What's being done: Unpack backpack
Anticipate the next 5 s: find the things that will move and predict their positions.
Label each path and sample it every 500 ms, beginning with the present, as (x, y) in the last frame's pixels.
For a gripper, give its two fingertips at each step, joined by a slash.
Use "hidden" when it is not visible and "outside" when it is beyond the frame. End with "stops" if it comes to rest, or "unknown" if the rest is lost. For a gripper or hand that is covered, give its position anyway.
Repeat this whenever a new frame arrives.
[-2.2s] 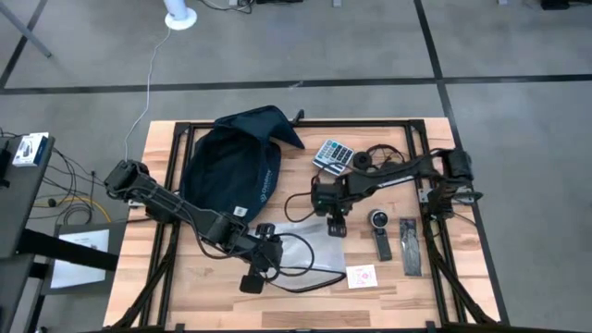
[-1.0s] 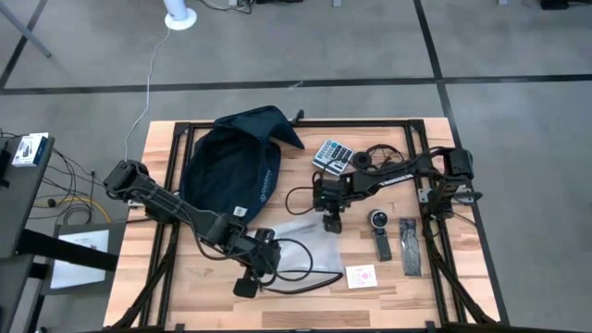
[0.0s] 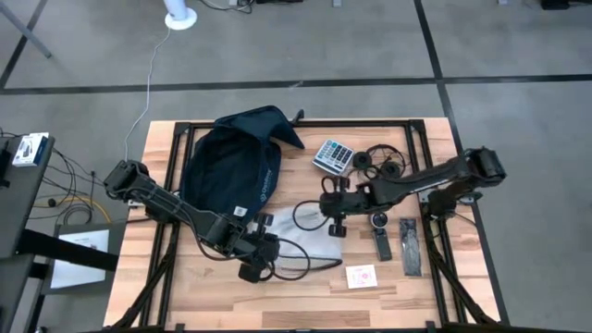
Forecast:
translucent white zipper pouch: (301, 239) (303, 244) (313, 245) (318, 243) (323, 241) (321, 231) (316, 229) (309, 224) (301, 223) (293, 226) (282, 231)
robot's left gripper: (275, 247)/(275, 247) (274, 254)/(274, 254) (286, 249)/(286, 249) (288, 236)/(288, 236) (296, 226)/(296, 226) (290, 234)/(290, 234) (291, 242)/(291, 242) (292, 240)/(292, 240) (287, 246)/(287, 246) (288, 249)/(288, 249) (284, 259)/(284, 259)
robot's right gripper: (323, 208)/(323, 208) (329, 190)/(329, 190) (328, 204)/(328, 204) (331, 222)/(331, 222) (319, 270)/(319, 270) (320, 259)/(320, 259) (310, 254)/(310, 254) (309, 241)/(309, 241) (300, 226)/(300, 226) (301, 235)/(301, 235) (300, 218)/(301, 217)

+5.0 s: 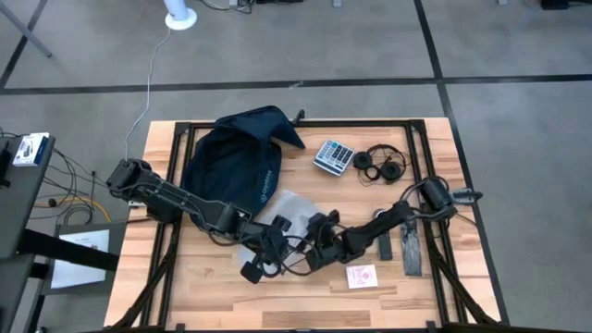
translucent white zipper pouch: (282, 231) (280, 232) (280, 235) (282, 242) (284, 250) (284, 252) (281, 251) (278, 251) (278, 249) (278, 247) (274, 250)
robot's left gripper: (284, 259)/(284, 259) (285, 251)/(285, 252) (283, 244)/(278, 258) (261, 228)/(256, 249) (258, 234)/(256, 250) (264, 232)/(263, 240) (270, 241)/(270, 247) (273, 247)/(272, 253) (269, 244)/(267, 251) (267, 244)/(265, 250) (263, 243)/(262, 250)
robot's right gripper: (300, 218)/(301, 217) (285, 232)/(288, 227) (296, 239)/(300, 234) (298, 242)/(302, 237) (297, 241)/(301, 235) (298, 248)/(301, 242) (289, 253)/(291, 247) (289, 253)/(291, 246) (286, 240)/(287, 228) (276, 242)/(276, 229) (284, 258)/(282, 245)

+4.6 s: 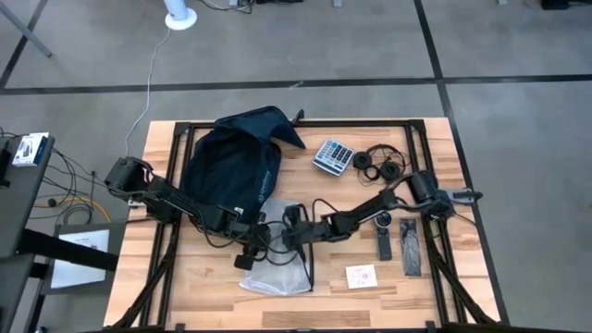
robot's left gripper: (267, 244)/(265, 250) (263, 243)/(261, 250) (264, 244)/(262, 250) (265, 244)/(263, 250) (265, 244)/(263, 250) (265, 244)/(263, 250) (264, 244)/(263, 250) (266, 244)/(264, 250) (268, 244)/(266, 250) (272, 242)/(270, 248) (257, 232)/(255, 238)
robot's right gripper: (276, 244)/(275, 230) (287, 262)/(285, 249) (296, 267)/(291, 253) (298, 267)/(294, 254) (296, 264)/(296, 263) (305, 259)/(305, 258) (345, 254)/(345, 253) (361, 247)/(363, 245) (356, 248)/(362, 240) (323, 259)/(326, 255) (305, 248)/(305, 248)

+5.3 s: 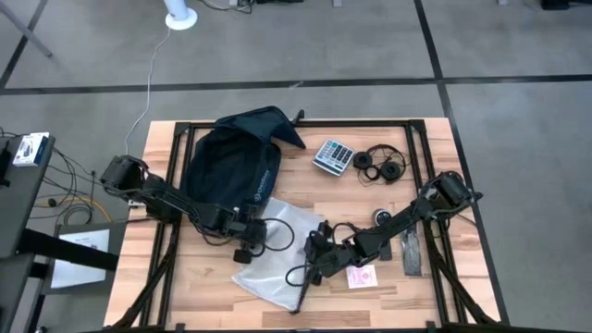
robot's left gripper: (261, 234)/(260, 241) (270, 237)/(269, 243) (270, 236)/(268, 242) (272, 234)/(271, 241) (274, 236)/(272, 242) (273, 236)/(271, 242) stops
robot's right gripper: (298, 252)/(298, 252) (294, 266)/(294, 266) (309, 251)/(309, 251) (287, 244)/(287, 244) (290, 233)/(290, 232) (277, 246)/(279, 236) (272, 245)/(274, 233) (282, 258)/(282, 252) (293, 261)/(293, 261) (300, 261)/(300, 261) (283, 265)/(283, 252)

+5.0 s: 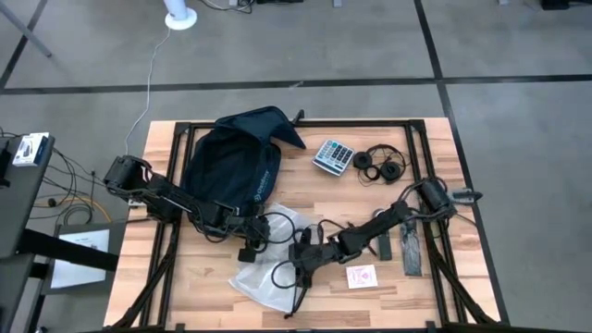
dark brown pen: hidden hidden hidden (350, 260) (359, 245) stops
robot's left gripper: (269, 236)/(268, 242) (269, 236)/(267, 242) (265, 235)/(264, 241) (265, 235)/(264, 242) (266, 236)/(265, 242) (267, 236)/(266, 242) (273, 236)/(272, 243) (273, 236)/(272, 242) (275, 236)/(275, 243) (282, 237)/(283, 243) (283, 235)/(284, 241)
robot's right gripper: (283, 265)/(283, 252) (288, 259)/(288, 258) (307, 258)/(307, 257) (355, 265)/(355, 264) (365, 250)/(369, 247) (360, 243)/(370, 236) (345, 248)/(351, 238) (351, 250)/(354, 239) (341, 257)/(341, 247) (330, 249)/(328, 239) (332, 249)/(329, 239)

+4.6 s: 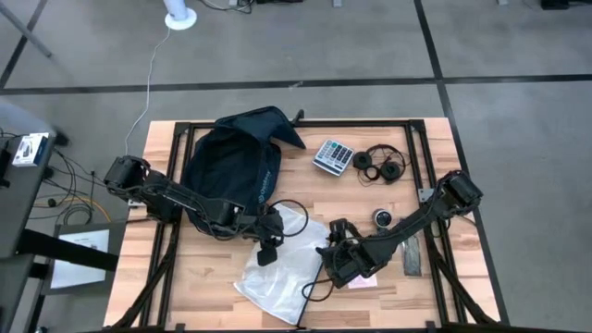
translucent white zipper pouch: (284, 265) (284, 265) (280, 267) (290, 247) (306, 219) (303, 216) (303, 216) (303, 216) (303, 209) (303, 201) (306, 198)
robot's left gripper: (282, 237)/(283, 243) (283, 235)/(284, 241) (283, 234)/(284, 240) (295, 242)/(295, 249) (301, 252)/(300, 260) (306, 240)/(309, 251) (307, 243)/(313, 256) (301, 227)/(309, 240) (309, 243)/(315, 254) (292, 232)/(295, 237) (305, 239)/(305, 239)
robot's right gripper: (328, 248)/(326, 238) (331, 249)/(329, 239) (320, 248)/(318, 239) (322, 227)/(322, 227) (340, 204)/(340, 204) (334, 199)/(334, 199) (334, 199)/(334, 199) (334, 198)/(334, 198) (334, 197)/(334, 197) (335, 202)/(335, 202) (341, 218)/(345, 212)

